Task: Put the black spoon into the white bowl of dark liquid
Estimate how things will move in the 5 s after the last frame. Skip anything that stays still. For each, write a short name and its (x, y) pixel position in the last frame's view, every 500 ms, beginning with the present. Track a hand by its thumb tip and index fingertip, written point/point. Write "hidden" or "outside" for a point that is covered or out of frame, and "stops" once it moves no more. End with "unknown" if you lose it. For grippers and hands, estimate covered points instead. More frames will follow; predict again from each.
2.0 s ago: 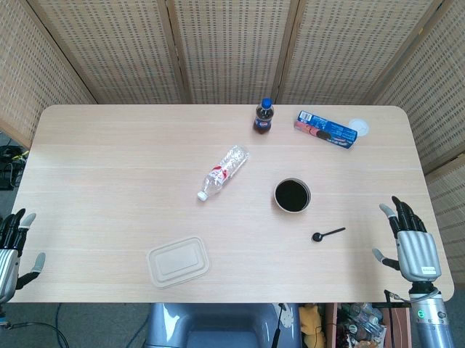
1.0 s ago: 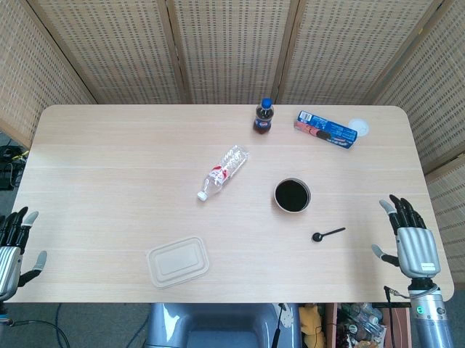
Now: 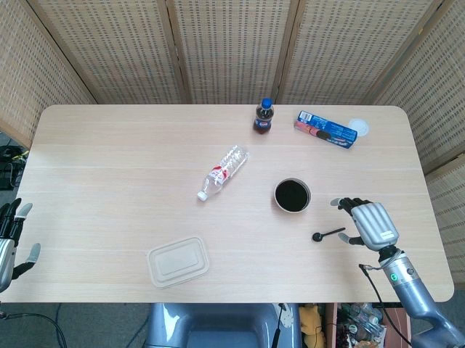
black spoon: (327, 234) (327, 234) (327, 234) (327, 234) (327, 234) (327, 234) (327, 234) (330, 233) (332, 232) (333, 230) (334, 227)
right robot hand: (339, 235)/(332, 204) (339, 239)/(332, 212) (336, 232)/(326, 221) (320, 236)/(310, 233) (320, 243)/(310, 240) (320, 243)/(312, 241) (320, 241)/(314, 239) (323, 238)/(316, 236) (326, 237)/(317, 235) (328, 239)/(320, 236) (333, 241)/(325, 239)

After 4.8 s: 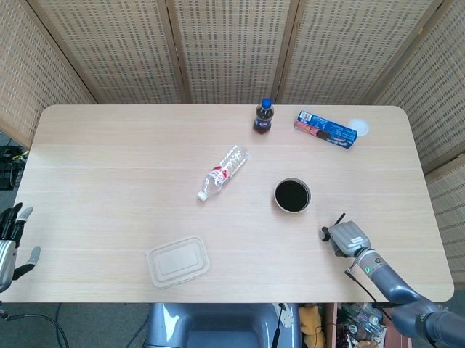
black spoon: (333, 228) (334, 226) (332, 227) (332, 227) (332, 227) (332, 227) (337, 226) (343, 222) (346, 218) stops
right robot hand: (331, 240)/(322, 238) (338, 242)/(330, 240) (345, 234)/(337, 231) (339, 238)/(331, 236) (334, 242)/(326, 239) (329, 242)/(321, 239) (338, 241)/(331, 238) (350, 236)/(343, 232) (353, 226)/(347, 222) (347, 216)/(340, 212) (353, 215)/(347, 212)

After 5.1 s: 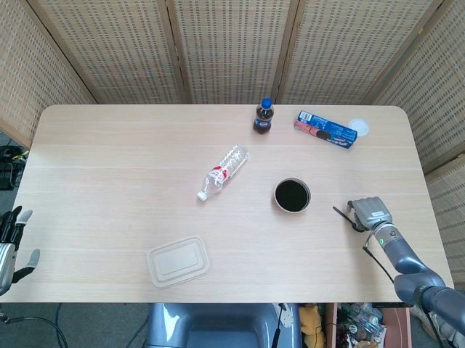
black spoon: (346, 218) (344, 220) (341, 230) stops
right robot hand: (355, 215)/(348, 212) (349, 220)/(343, 217) (341, 230)/(336, 228) (337, 231)/(329, 225) (341, 234)/(334, 222) (339, 236)/(334, 223) (332, 237)/(328, 228) (331, 236)/(328, 232) (332, 236)/(329, 232) (333, 236)/(331, 232) (335, 236)/(333, 232)

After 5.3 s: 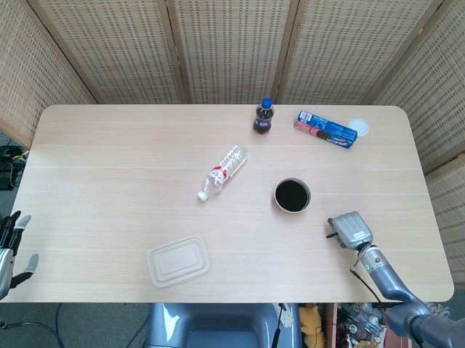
black spoon: (343, 232) (343, 232) (343, 233) (342, 233) (342, 232) (341, 230) (340, 229) (334, 222) (314, 210) (291, 201) (283, 197)
right robot hand: (335, 236)/(333, 232) (336, 236)/(333, 232) (335, 237)/(333, 233) (335, 237)/(332, 233) (335, 237)/(332, 233) (335, 236)/(332, 232) (334, 234)/(331, 231) (327, 227)/(325, 224) (306, 215)/(304, 211) (282, 206)/(280, 202) (273, 202)/(270, 198)

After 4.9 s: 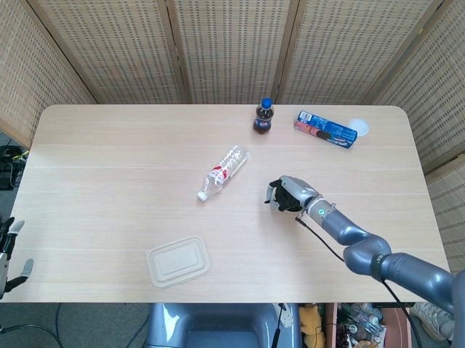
black spoon: (281, 198) (290, 196) (289, 198) (288, 199) (289, 199) (288, 196) (295, 194) (289, 197) (294, 194) (291, 199) (291, 199)
left robot hand: (31, 260)/(23, 221) (29, 261)/(21, 223) (29, 261)/(21, 222) (28, 261)/(20, 223) (27, 262)/(19, 223) (24, 264)/(15, 225) (26, 263)/(17, 224) (23, 264)/(14, 225) (26, 262)/(17, 224) (25, 261)/(16, 222) (24, 257)/(14, 218)
right robot hand: (271, 202)/(268, 199) (280, 199)/(278, 195) (279, 201)/(276, 197) (278, 202)/(276, 198) (279, 202)/(277, 198) (278, 198)/(276, 194) (285, 196)/(283, 192) (279, 200)/(277, 196) (284, 195)/(283, 191) (283, 203)/(278, 181) (293, 193)/(291, 163)

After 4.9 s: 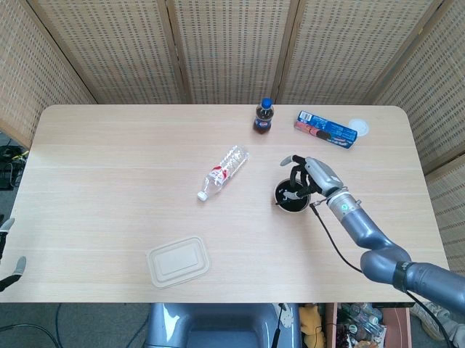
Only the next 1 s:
left robot hand: (23, 258)/(14, 219) (26, 251)/(15, 212) (34, 253)/(24, 214)
right robot hand: (284, 194)/(281, 165) (326, 192)/(330, 159) (346, 220)/(348, 180)

